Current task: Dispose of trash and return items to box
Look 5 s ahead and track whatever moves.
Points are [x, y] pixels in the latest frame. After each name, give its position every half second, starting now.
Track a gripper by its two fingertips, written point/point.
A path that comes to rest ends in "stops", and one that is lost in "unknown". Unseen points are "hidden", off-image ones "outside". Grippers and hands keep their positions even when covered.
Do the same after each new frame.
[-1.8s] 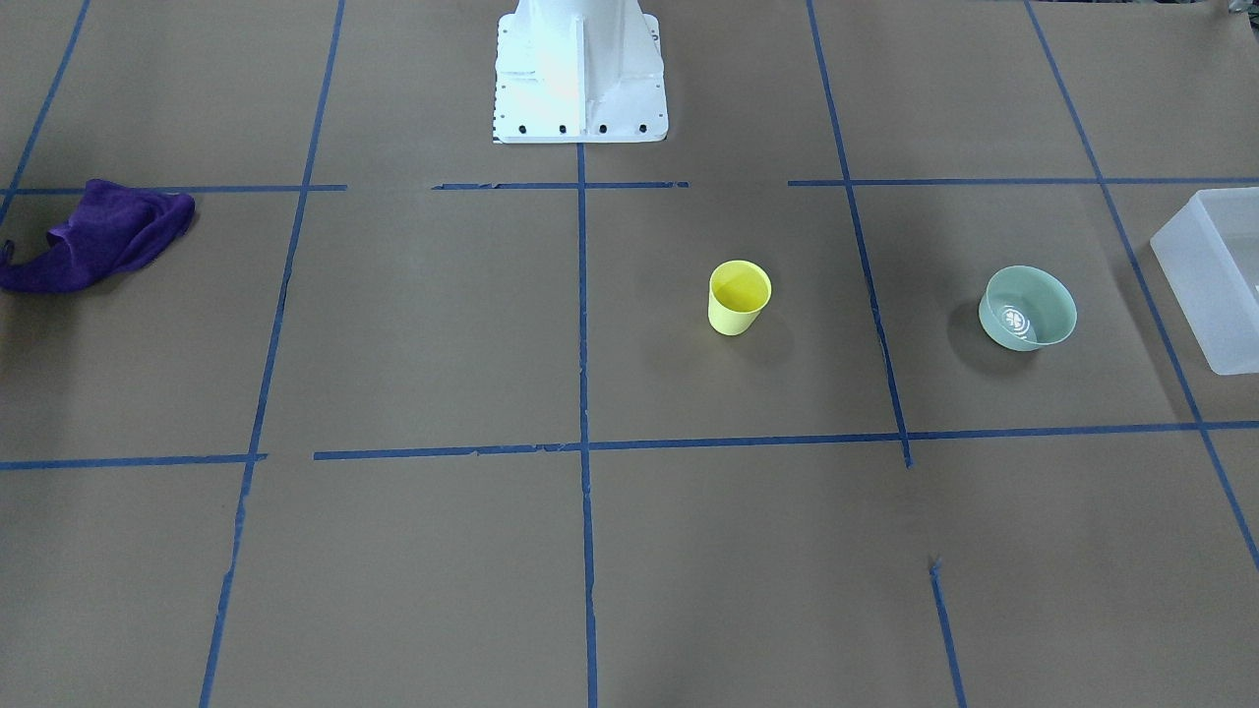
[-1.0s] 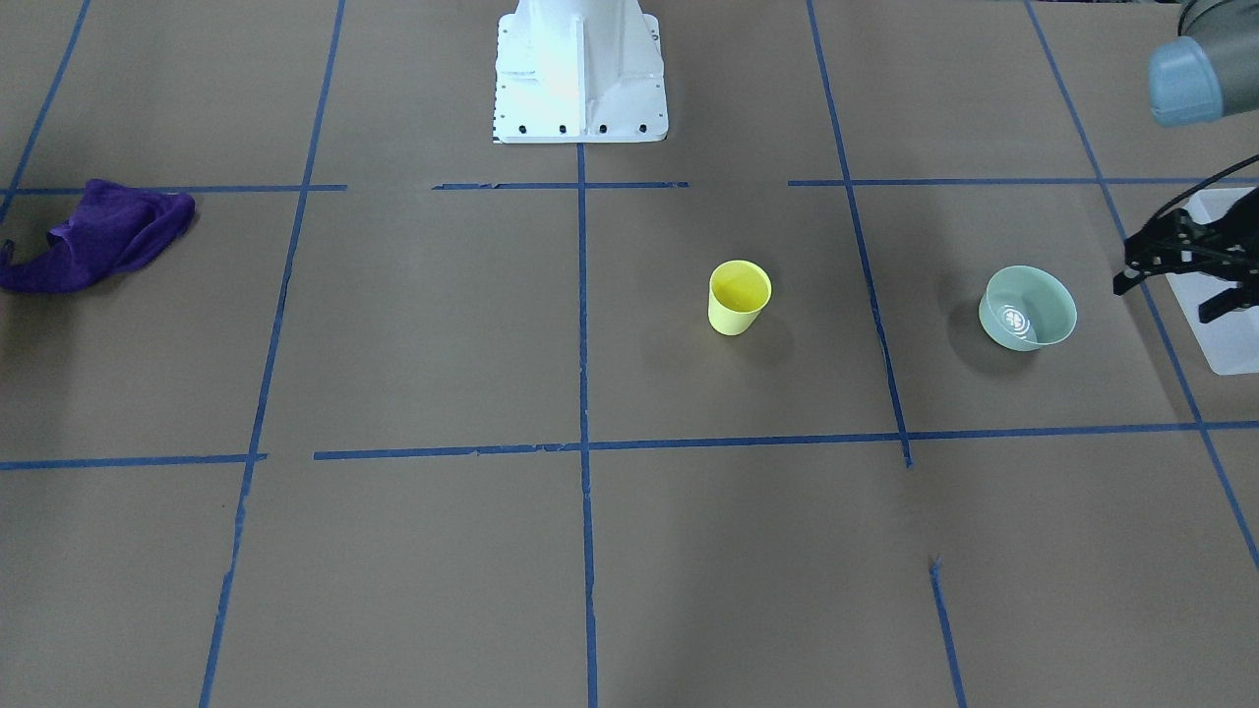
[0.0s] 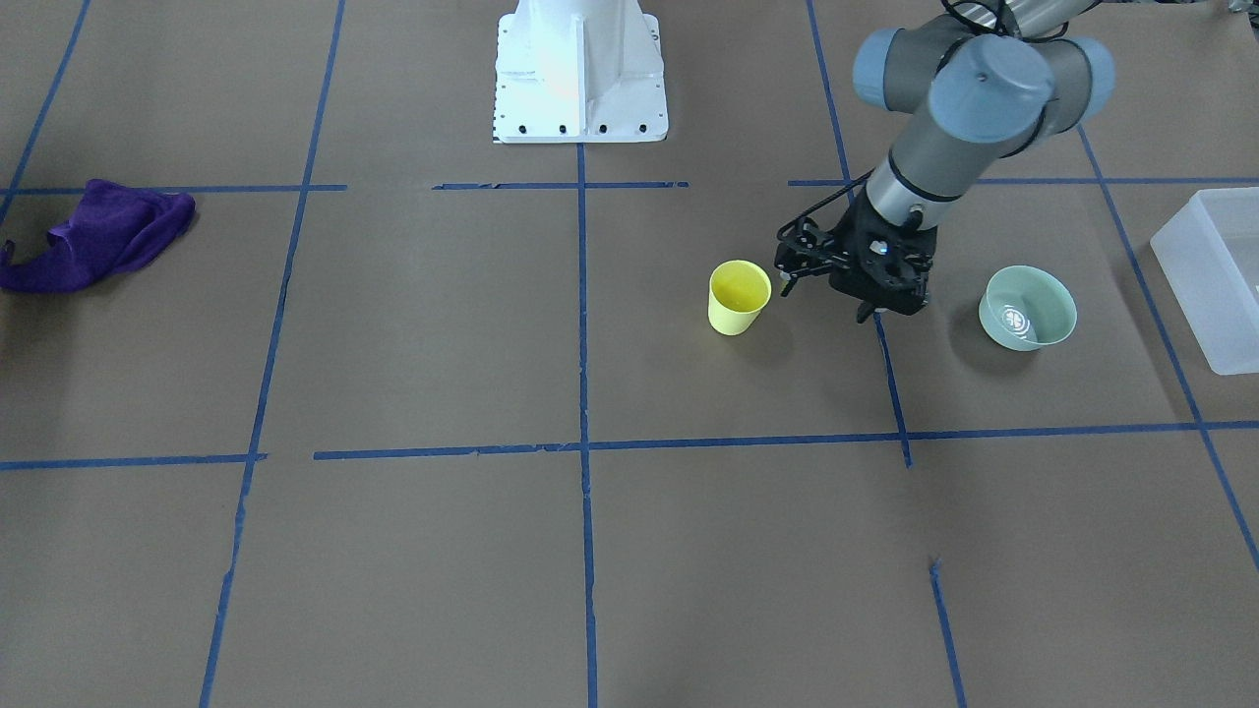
yellow cup: [738, 297] [738, 297] [738, 297] [745, 298] [789, 303] [834, 307] [964, 312] hidden hidden hidden hidden
robot's left gripper: [864, 320]/[794, 294] [813, 312]/[746, 292] [802, 309]/[737, 290] [794, 311]/[738, 295] [770, 311]/[757, 307] [775, 308]/[772, 307] [970, 324]/[967, 323] outside outside outside outside

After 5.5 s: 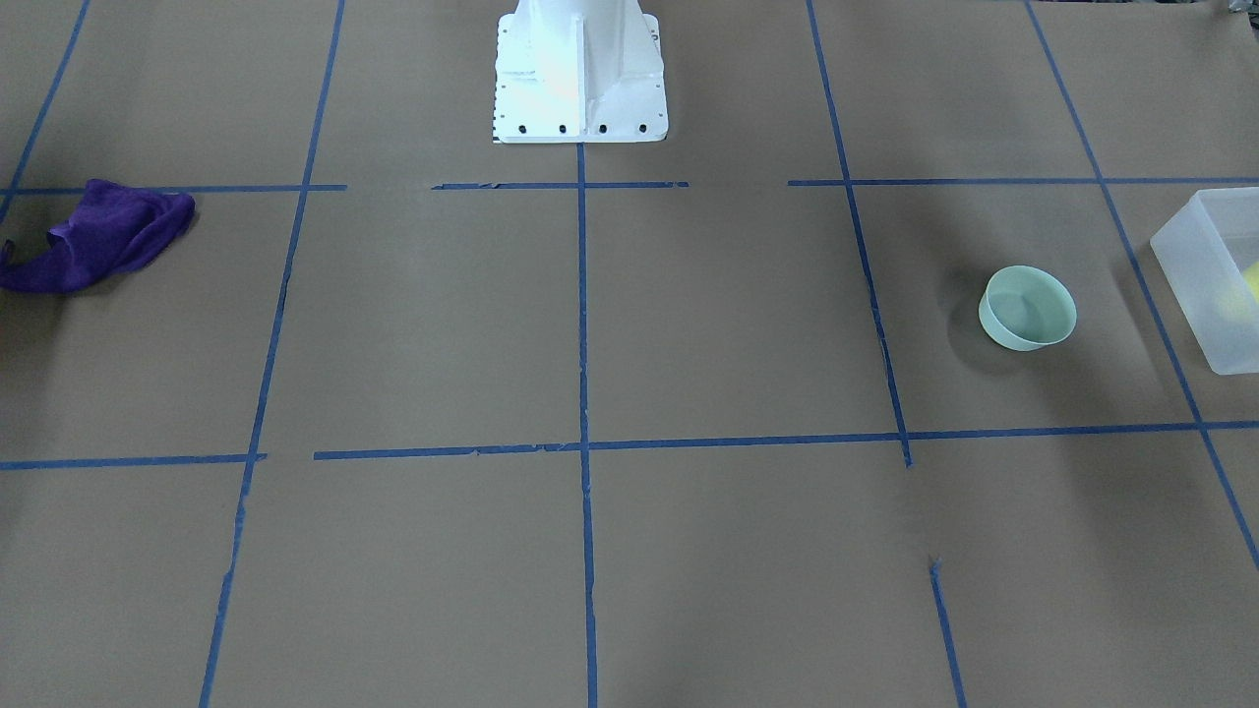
purple cloth: [100, 236] [100, 236] [100, 236] [101, 236] [105, 234] [121, 236] [132, 238] hidden hidden hidden hidden
robot's left gripper: outside outside outside outside outside [1253, 314]/[1208, 305] [1172, 329]/[1127, 323] [1142, 338]/[1097, 333] [1133, 339]/[1089, 333] stops
robot's right gripper: outside outside outside [72, 262]/[7, 254] [70, 260]/[26, 254] [55, 241]/[53, 241] outside outside outside outside outside

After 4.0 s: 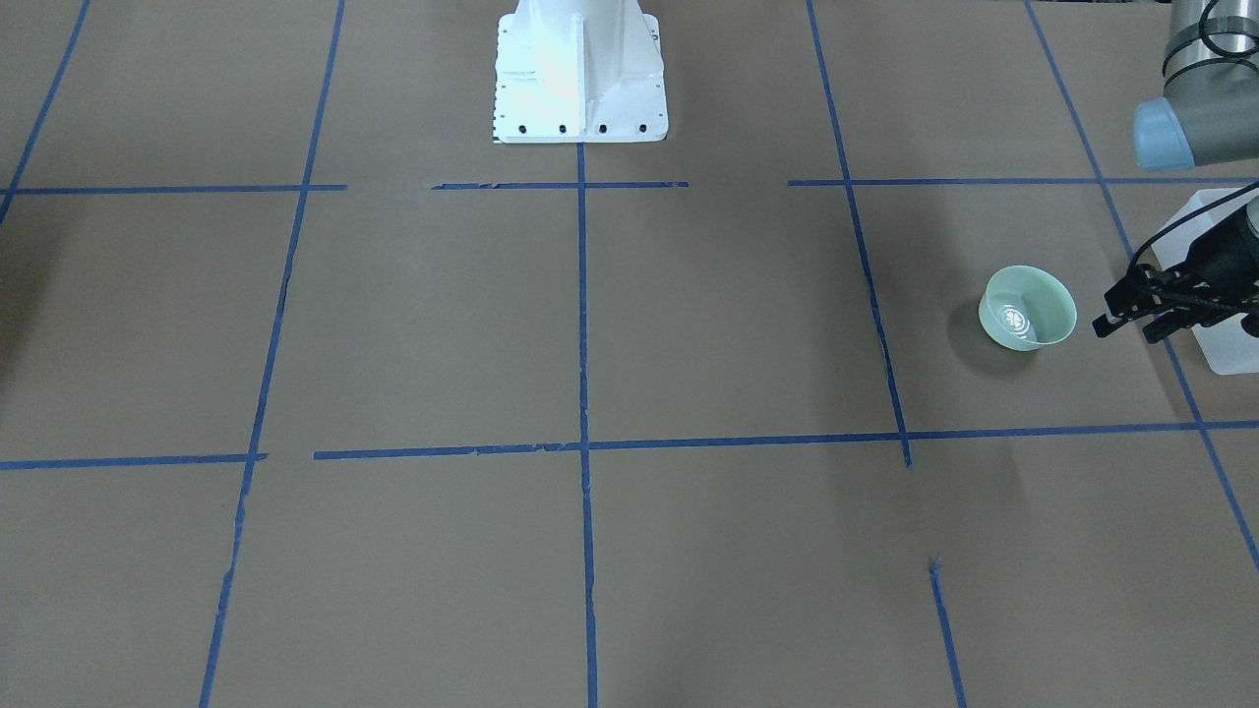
pale green bowl: [1027, 309] [1027, 309] [1027, 309] [1027, 309] [1027, 309] [1027, 309] [1027, 309] [1027, 309] [1033, 289] [1039, 271] hidden
robot's left gripper: [1134, 339]/[1089, 333] [1128, 339]/[1083, 333] [1127, 339]/[1082, 333] [1114, 347]/[1064, 341] [1112, 341]/[1060, 336] [1091, 309]/[1039, 296] [1070, 307]/[1021, 295] [1044, 312]/[1023, 306] [1027, 300]/[1025, 299] [1132, 290]/[1130, 289] outside

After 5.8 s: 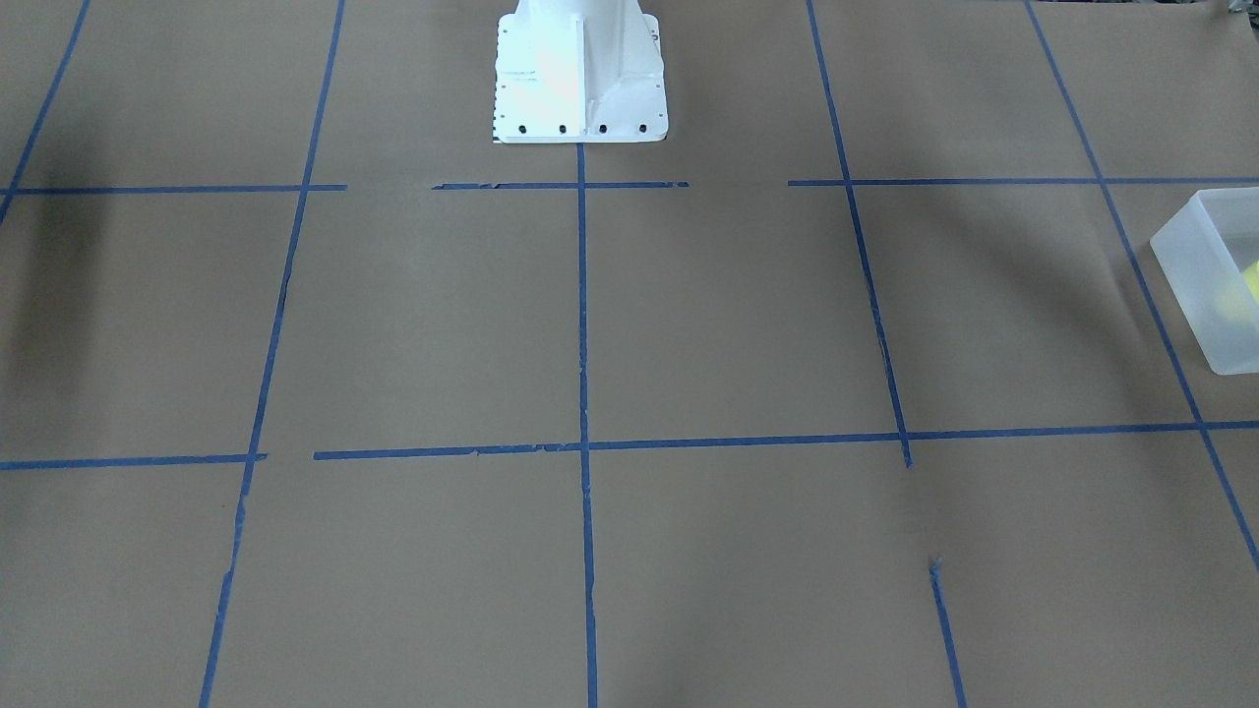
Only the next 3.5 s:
robot's left gripper: outside outside outside outside outside/[1199, 267] outside/[1214, 246] outside outside

